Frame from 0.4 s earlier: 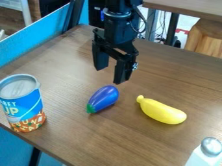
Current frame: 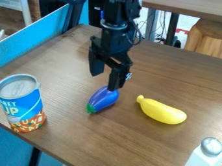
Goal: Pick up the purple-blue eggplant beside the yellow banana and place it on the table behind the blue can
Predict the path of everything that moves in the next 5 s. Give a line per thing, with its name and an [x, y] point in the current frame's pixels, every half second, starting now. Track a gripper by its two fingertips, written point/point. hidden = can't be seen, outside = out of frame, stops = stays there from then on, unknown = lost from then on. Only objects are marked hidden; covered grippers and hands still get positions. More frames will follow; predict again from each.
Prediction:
purple-blue toy eggplant: [103, 99] [103, 99] [102, 99] [98, 82] [91, 54] [62, 52] [45, 55] [46, 64] [45, 67] [45, 68] [48, 68]
black robot gripper: [97, 74]/[115, 89] [97, 85]/[114, 98] [97, 97]/[113, 106] [93, 84]/[109, 93] [87, 56]/[104, 64] [57, 55]/[74, 61] [40, 58]/[56, 63] [41, 66]/[57, 71] [38, 69]/[55, 74] [36, 70]/[54, 75] [40, 47]/[60, 55]

